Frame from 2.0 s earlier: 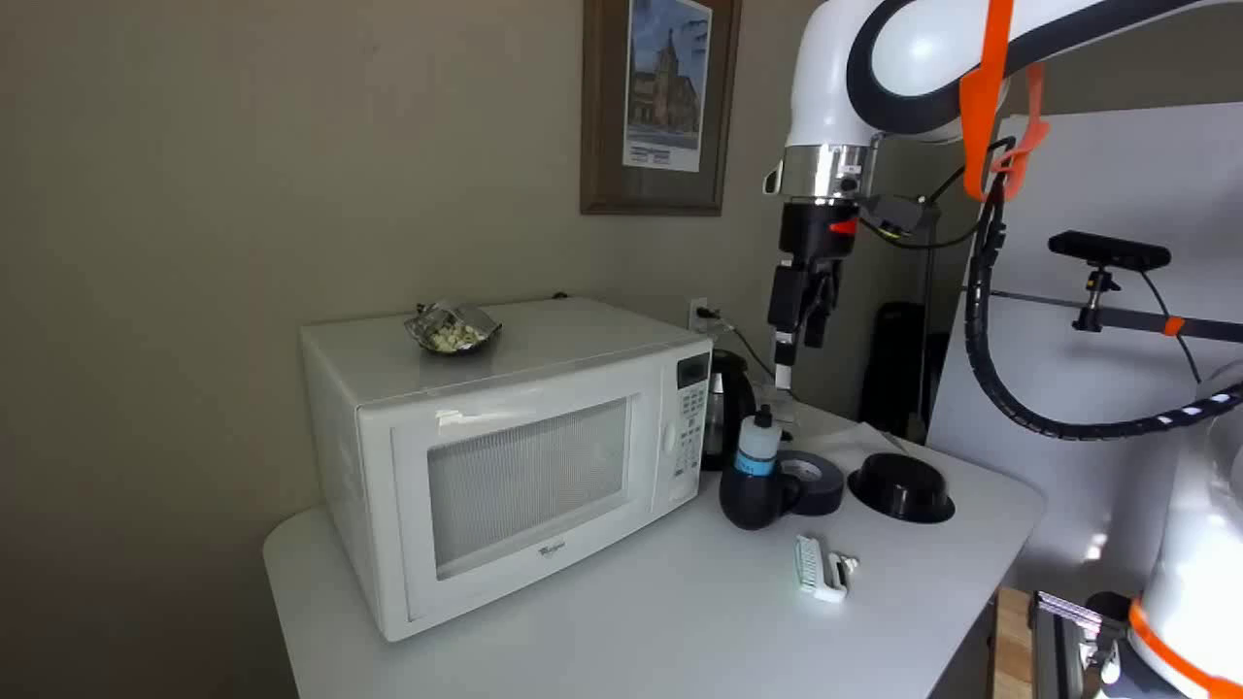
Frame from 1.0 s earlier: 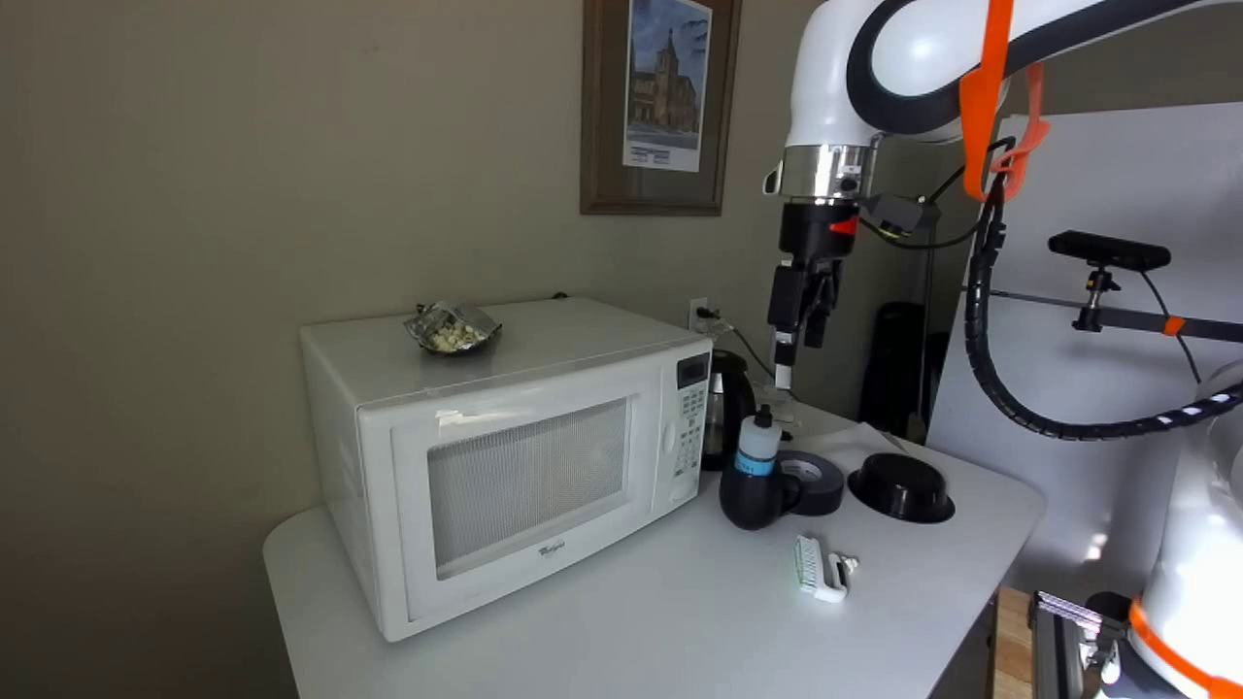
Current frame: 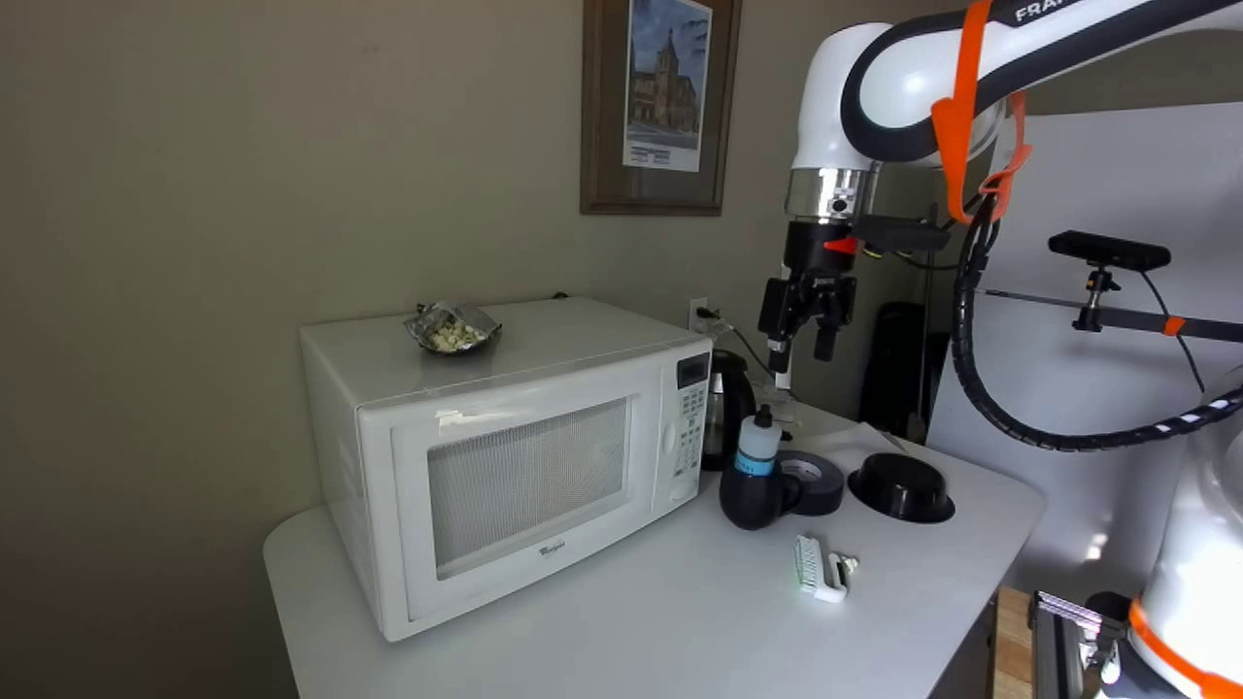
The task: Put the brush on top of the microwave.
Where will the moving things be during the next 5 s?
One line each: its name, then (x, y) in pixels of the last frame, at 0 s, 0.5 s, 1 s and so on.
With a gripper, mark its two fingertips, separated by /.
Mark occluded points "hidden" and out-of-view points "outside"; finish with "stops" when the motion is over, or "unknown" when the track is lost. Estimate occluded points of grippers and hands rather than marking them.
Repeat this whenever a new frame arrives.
gripper: (821, 361)/(780, 372) (845, 386)/(795, 391) (868, 410)/(812, 410) (868, 414)/(812, 414) (877, 439)/(821, 434) (876, 468)/(820, 465) (880, 487)/(825, 487) (859, 508)/(803, 503) (852, 541)/(795, 533) (827, 555)/(776, 547) (814, 568)/(776, 563)

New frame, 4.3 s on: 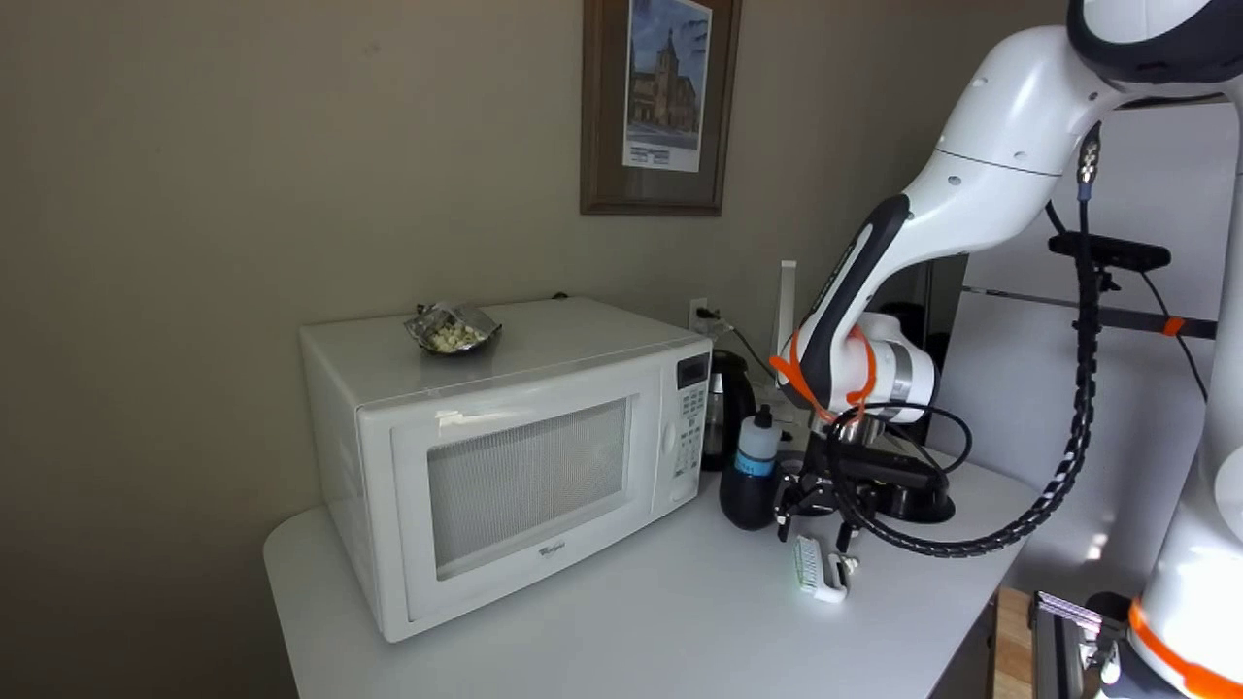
white scrub brush with green bristles: (821, 571) (818, 572) (815, 573) (810, 571) (795, 514) (822, 456) (767, 397) (713, 338) (670, 300) (647, 293) (638, 298)
gripper: (840, 550)/(785, 541) (821, 562)/(772, 554) (805, 568)/(785, 565) (793, 569)/(775, 571) (774, 510)/(758, 516) (801, 456)/(785, 462) (769, 425)/(753, 427) (705, 337)/(687, 331) (648, 278)/(630, 268) (628, 279)/(612, 269) (640, 298)/(624, 290)

